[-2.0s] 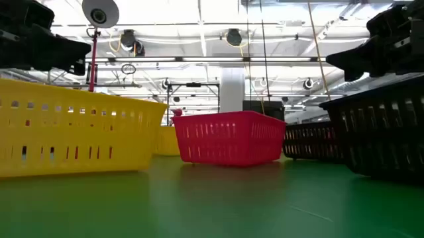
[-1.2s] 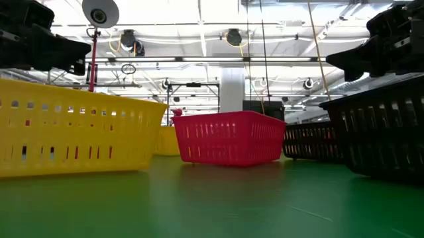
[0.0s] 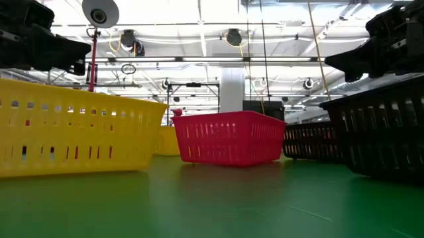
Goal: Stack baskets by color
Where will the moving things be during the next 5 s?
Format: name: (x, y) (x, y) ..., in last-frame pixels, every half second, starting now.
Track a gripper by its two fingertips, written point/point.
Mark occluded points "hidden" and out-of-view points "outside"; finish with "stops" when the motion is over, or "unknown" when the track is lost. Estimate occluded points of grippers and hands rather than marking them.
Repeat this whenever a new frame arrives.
robot's left gripper: (90, 49)/(88, 48) (90, 49)/(88, 48) (90, 49)/(88, 48) (90, 49)/(88, 48) (90, 49)/(88, 48) (90, 49)/(88, 48) (90, 48)/(88, 48) (90, 48)/(88, 48) (89, 10)/(88, 9) outside outside
robot's right gripper: (329, 67)/(329, 67) (329, 68)/(329, 68) (329, 67)/(329, 67) (329, 50)/(329, 50) outside outside outside stops

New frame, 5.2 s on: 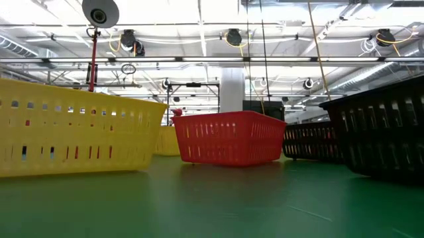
robot's left gripper: outside outside outside outside outside (174, 0)/outside stops
robot's right gripper: outside outside outside outside (288, 1)/(288, 1) (278, 30)/(278, 30) (274, 56)/(269, 59) (284, 89)/(270, 92) (285, 113)/(274, 114) (280, 121)/(277, 121) (277, 124)/(274, 123)

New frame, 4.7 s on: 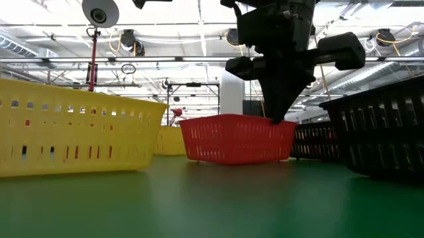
red plastic basket: (237, 139) (235, 139) (238, 128) (249, 100) (259, 72) (276, 59) (298, 59) (323, 59) (334, 68) (335, 82) (334, 95)
robot's right gripper: (278, 121)/(277, 121) (278, 132)/(272, 131) (270, 130)/(268, 130) (247, 77)/(247, 77) (261, 46)/(260, 46) (276, 44)/(276, 44) (295, 46)/(295, 46) (319, 48)/(319, 48) (334, 57)/(335, 57) (329, 72)/(329, 71) (319, 91)/(319, 91)

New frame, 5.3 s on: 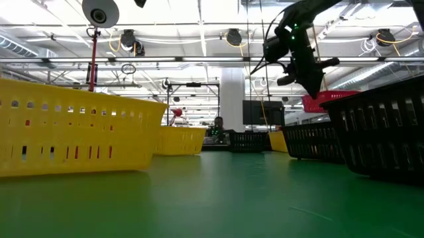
red plastic basket: (332, 102) (331, 111) (331, 116) (332, 121) (332, 126) (330, 128) hidden hidden hidden hidden hidden
robot's left gripper: outside outside outside outside outside outside outside outside (180, 3)/(180, 1) (203, 18)/(203, 15) (164, 68)/(162, 66)
robot's right gripper: (318, 97)/(318, 96) (320, 106)/(321, 105) (323, 112)/(324, 112) (327, 117)/(328, 117) (323, 119)/(323, 118) (322, 119)/(324, 118) (320, 115)/(324, 113) (316, 109)/(317, 108) (298, 86)/(299, 86) (293, 79)/(293, 79) (293, 80)/(293, 80)

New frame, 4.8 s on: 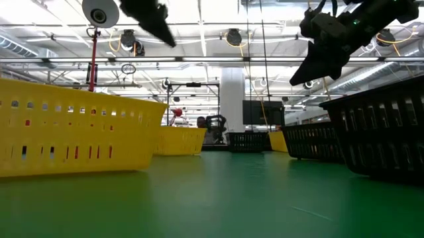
yellow plastic basket: (177, 141) (177, 141) (177, 141) (177, 141) (177, 141) (177, 141) (177, 141) (181, 138) (198, 128) (219, 92) (235, 72)
robot's left gripper: (174, 50)/(170, 46) (184, 91)/(188, 89) (209, 117)/(216, 120) (192, 117)/(200, 117) (181, 120)/(192, 121) (181, 125)/(192, 127) (186, 132)/(193, 134) (188, 132)/(188, 132) (201, 112)/(201, 112) (220, 80)/(219, 81) (235, 60)/(235, 60)
robot's right gripper: (293, 80)/(293, 80) (294, 80)/(294, 80) (294, 80)/(294, 80) (294, 80)/(294, 80) (294, 80)/(294, 80) (294, 80)/(294, 80) (294, 81)/(294, 81) (294, 80)/(294, 80) (291, 79)/(291, 79) (282, 67)/(282, 67) (281, 65)/(281, 65)

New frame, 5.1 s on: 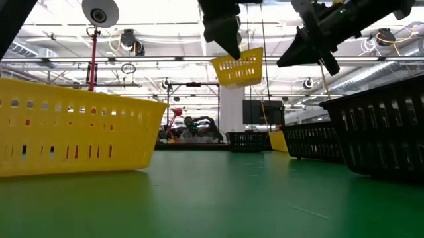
yellow plastic basket: (238, 68) (235, 71) (239, 69) (241, 63) (244, 57) (248, 52) (261, 55) (280, 66) (283, 57) (284, 72) (284, 88)
robot's left gripper: (238, 59)/(238, 59) (234, 65)/(234, 65) (234, 67)/(233, 67) (237, 61)/(236, 62) (239, 59)/(238, 64) (257, 38)/(256, 55) (256, 1)/(262, 6) (245, 10)/(252, 11) (228, 17)/(236, 15) (198, 20)/(206, 17) (198, 19)/(205, 16)
robot's right gripper: (280, 63)/(280, 63) (273, 41)/(277, 47) (265, 49)/(272, 58) (257, 56)/(262, 63) (259, 59)/(260, 59) (263, 56)/(263, 56) (277, 61)/(277, 62) (296, 66)/(297, 66) (300, 54)/(301, 54) (292, 59)/(292, 59) (300, 86)/(300, 86)

